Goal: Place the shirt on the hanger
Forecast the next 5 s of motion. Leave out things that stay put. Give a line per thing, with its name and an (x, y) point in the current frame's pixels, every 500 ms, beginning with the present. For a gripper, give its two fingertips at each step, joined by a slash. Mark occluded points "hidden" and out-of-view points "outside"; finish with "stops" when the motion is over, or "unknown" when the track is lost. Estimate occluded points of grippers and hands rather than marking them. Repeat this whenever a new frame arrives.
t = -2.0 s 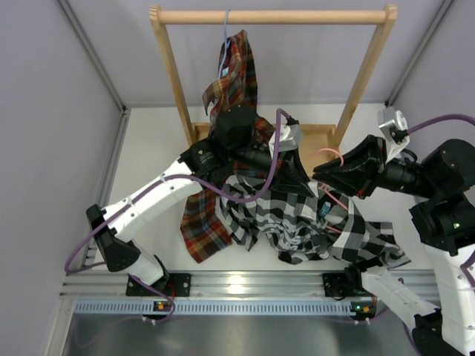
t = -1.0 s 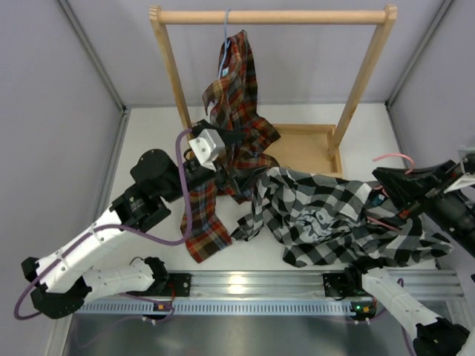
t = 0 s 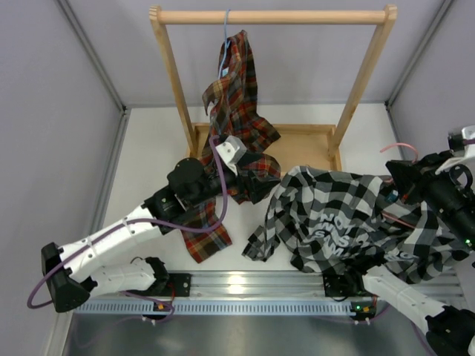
black and white checkered shirt: (353, 222) (354, 219) (357, 210) (360, 209) (358, 217) (356, 223) (355, 225) (349, 227) (340, 228) (334, 228) (334, 227)
pink hanger: (393, 194) (396, 191) (398, 187) (400, 184) (387, 190) (379, 197) (373, 199) (362, 203) (351, 210) (344, 211) (343, 207)
robot's left gripper: (262, 156)/(280, 179) (285, 179)/(293, 191) (287, 126)/(287, 126) (292, 122)/(310, 136) (322, 138)/(324, 179) (338, 169)/(334, 188) (342, 177)/(336, 197) (333, 189)/(332, 190) (320, 200)/(320, 201) (316, 200)/(316, 201) (316, 198)/(315, 198)
robot's right gripper: (389, 162)/(389, 162) (391, 157)/(391, 157) (415, 169)/(415, 169) (417, 162)/(417, 162) (407, 159)/(407, 159) (387, 174)/(387, 174) (375, 176)/(375, 176) (364, 180)/(366, 178) (384, 219)/(398, 202) (365, 239)/(374, 221) (356, 237)/(360, 225)

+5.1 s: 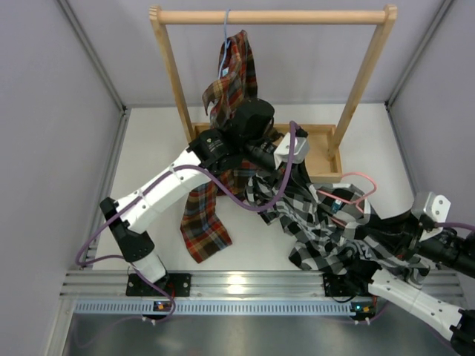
black and white checkered shirt: (334, 226) (339, 217) (342, 182) (340, 142) (339, 125) (320, 136) (317, 140) (312, 130) (303, 124) stops
pink hanger: (342, 205) (359, 192) (376, 145) (375, 85) (379, 67) (342, 90) (335, 76) (326, 59) (314, 58) stops
robot's left gripper: (315, 198)/(315, 199) (328, 147)/(325, 181) (253, 62)/(287, 83) (184, 106)/(220, 114) (178, 152)/(209, 162) (181, 177)/(209, 189) (178, 185)/(206, 195) (141, 184)/(172, 184) (134, 184)/(164, 178) (124, 186)/(154, 177) (124, 184)/(154, 175)
robot's right gripper: (360, 224)/(360, 224) (371, 212)/(371, 212) (393, 174)/(393, 174) (379, 105)/(379, 105) (356, 112)/(356, 112) (327, 133)/(327, 133) (327, 120)/(327, 120) (323, 68)/(323, 68) (309, 82)/(309, 82) (302, 84)/(319, 86) (338, 119)/(370, 119)

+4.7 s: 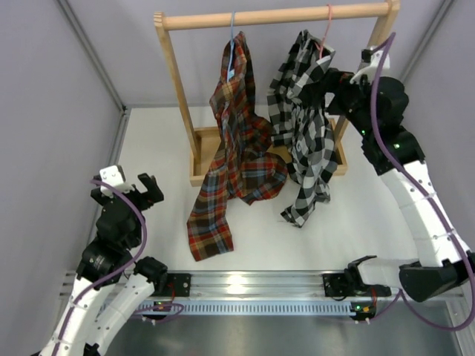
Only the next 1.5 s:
robot's left gripper: (122, 186)/(152, 176) (130, 181)/(159, 172) (131, 190)/(159, 182) (135, 190)/(164, 185)
robot's right gripper: (305, 87)/(332, 88) (357, 147)/(392, 149) (361, 180)/(395, 181) (359, 185)/(392, 185)

